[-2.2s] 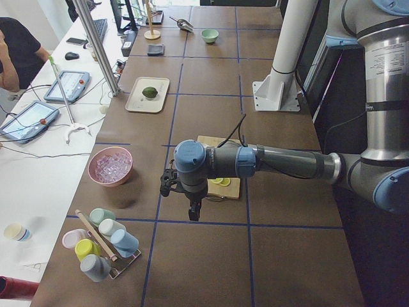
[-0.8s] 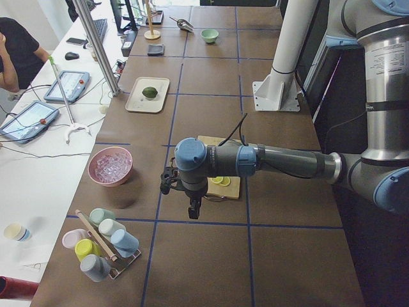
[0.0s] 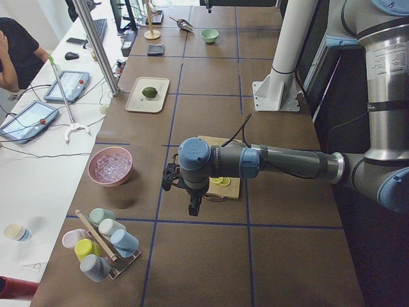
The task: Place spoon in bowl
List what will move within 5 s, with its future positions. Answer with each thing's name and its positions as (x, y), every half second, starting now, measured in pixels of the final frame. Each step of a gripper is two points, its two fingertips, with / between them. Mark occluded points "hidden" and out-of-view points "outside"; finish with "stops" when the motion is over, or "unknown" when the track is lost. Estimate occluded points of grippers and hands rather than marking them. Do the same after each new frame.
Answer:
green bowl: (210, 36) (210, 36) (209, 36) (209, 35) (207, 38) (204, 49) (203, 71) (202, 87) (204, 90) stops
robot's left gripper: (196, 211)/(201, 188) (197, 208)/(202, 185) (197, 206)/(202, 183) (197, 205)/(202, 182) (197, 202)/(202, 179) (197, 199)/(202, 177) (197, 198)/(203, 175) (198, 197)/(203, 175) (198, 194)/(203, 172) (197, 176)/(201, 157) (201, 151)/(205, 137)
robot's right gripper: (212, 15)/(210, 11) (210, 27)/(208, 23) (212, 35)/(211, 30) (212, 36)/(211, 34) (208, 35)/(208, 35) (207, 52)/(207, 52) (208, 76)/(208, 76) (207, 84)/(207, 84) (207, 85)/(208, 84) (204, 69)/(208, 64) (201, 39)/(204, 35)

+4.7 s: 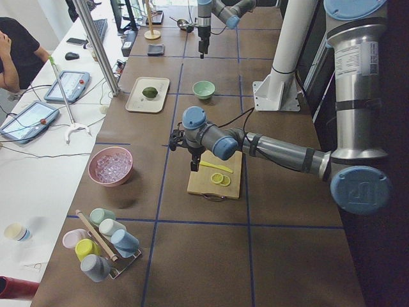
white spoon: hidden (213, 148) (213, 148) (213, 148) (213, 148) (213, 137) (212, 117) (212, 97) (211, 88) (209, 90) (208, 91)
robot's left gripper: (197, 162)/(201, 146) (206, 149)/(210, 136) (212, 152)/(216, 140) (213, 153)/(216, 143) (214, 152)/(216, 145) (214, 148)/(215, 146) (211, 125)/(212, 123) (213, 94)/(213, 92) (212, 88)/(212, 87) stops
robot's right gripper: (202, 51)/(206, 47) (203, 35)/(205, 31) stops

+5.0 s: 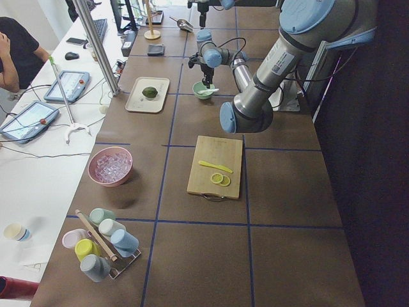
robot's left gripper: (209, 89)/(211, 85) (202, 88)/(205, 81) (191, 110)/(196, 102) (179, 153)/(187, 140) (174, 201)/(181, 181) (183, 221)/(187, 198) (184, 224)/(187, 201) (184, 224)/(187, 201) (185, 227)/(188, 204) (189, 233)/(190, 209) (191, 233)/(193, 209)
robot's right gripper: (203, 34)/(205, 29) (204, 33)/(205, 28) (203, 22)/(202, 18) (204, 15)/(202, 11) (204, 12)/(203, 8) stops

